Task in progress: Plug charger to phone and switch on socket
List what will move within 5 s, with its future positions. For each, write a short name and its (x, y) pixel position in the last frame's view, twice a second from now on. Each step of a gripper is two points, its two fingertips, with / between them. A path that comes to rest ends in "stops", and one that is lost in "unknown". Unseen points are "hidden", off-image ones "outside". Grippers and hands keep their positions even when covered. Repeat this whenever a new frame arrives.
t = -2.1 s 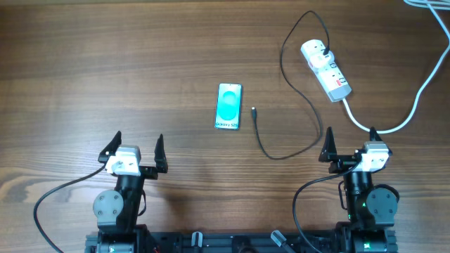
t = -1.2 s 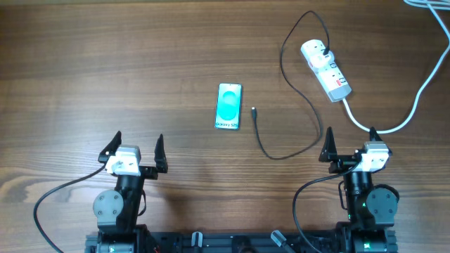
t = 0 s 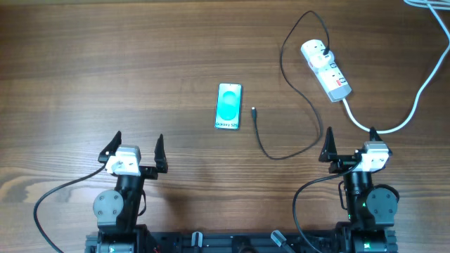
robot's left gripper: (122, 133)/(160, 136) (122, 133)/(160, 136) (127, 132)/(164, 136) (145, 137)/(184, 173) (158, 83)/(185, 93) (189, 87)/(216, 84) (206, 72)/(245, 68) (215, 88)/(251, 87) (209, 105)/(242, 105) (213, 106)/(245, 107) (212, 110)/(243, 111)

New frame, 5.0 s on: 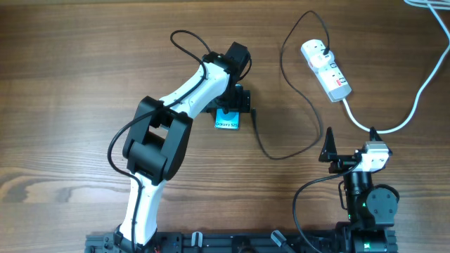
robot's left gripper: (212, 110)/(243, 111) (213, 103)/(243, 104) (213, 103)/(244, 104) (225, 106)/(255, 110) (225, 106)/(255, 109) (224, 105)/(254, 108) (219, 105)/(249, 107) (219, 106)/(250, 108) (220, 106)/(251, 108) (226, 108)/(250, 110) (226, 109)/(251, 111)

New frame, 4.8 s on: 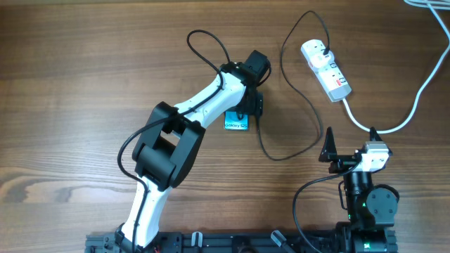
robot's left gripper: (224, 108)/(253, 110) (226, 111)/(250, 113) (226, 115)/(247, 117) (229, 102)/(256, 103) (225, 100)/(257, 102) (220, 104)/(251, 105) (225, 107)/(246, 108) (227, 111)/(248, 112) (229, 110)/(252, 111) (225, 106)/(257, 107) (224, 107)/(255, 109)

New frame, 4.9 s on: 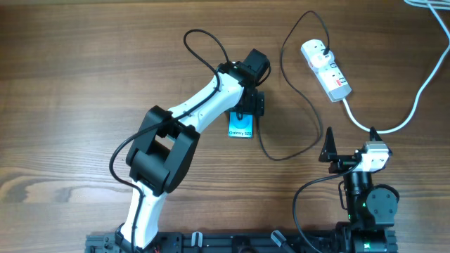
blue Galaxy phone: (241, 115) (240, 115) (237, 114) (232, 114) (226, 115) (220, 115) stops
robot's left gripper: (224, 108)/(255, 110) (224, 110)/(254, 112) (224, 111)/(248, 112) (224, 112)/(246, 112) (213, 117)/(235, 116) (208, 116)/(230, 113) (205, 110)/(229, 105) (202, 116)/(233, 113) (207, 117)/(232, 113) (211, 118)/(230, 115) (209, 120)/(227, 115)

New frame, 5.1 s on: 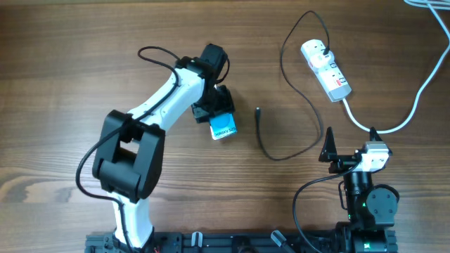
blue Galaxy phone: (219, 113) (222, 94) (224, 81) (223, 78) (223, 78) (223, 77) hidden hidden hidden hidden hidden
robot's left gripper: (212, 119)/(231, 113) (224, 106)/(236, 90) (223, 89)/(224, 66) stops
robot's right gripper: (330, 129)/(370, 128) (330, 129)/(370, 128) (330, 129)/(370, 128) (335, 139)/(349, 121) (318, 122)/(348, 117) (293, 122)/(323, 123) (217, 99)/(259, 92) (206, 85)/(235, 84) (209, 80)/(232, 80) (219, 78)/(226, 78) (222, 78)/(224, 78)

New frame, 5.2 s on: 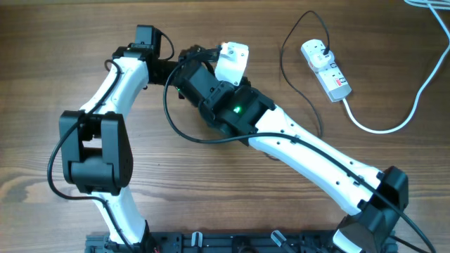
blue Galaxy phone: hidden (221, 73) (220, 75) (217, 77) hidden hidden hidden (185, 63) (165, 73) stops
robot's left gripper: (222, 92)/(223, 60) (216, 89)/(215, 55) (216, 82)/(215, 62) (215, 76)/(215, 68) (214, 72)/(214, 70) (214, 72)/(214, 71) (211, 64)/(211, 64) (188, 69)/(189, 69) (165, 77)/(165, 76) (169, 77)/(169, 77) (169, 77)/(169, 77)
robot's right gripper: (224, 75)/(225, 75) (227, 74)/(228, 75) (222, 72)/(222, 73) (216, 74)/(216, 75) (213, 72)/(214, 73) (208, 48)/(215, 86) (272, 40)/(308, 66) (257, 108)/(291, 113) (254, 124)/(269, 125) (256, 123)/(263, 123) (258, 121)/(260, 121)

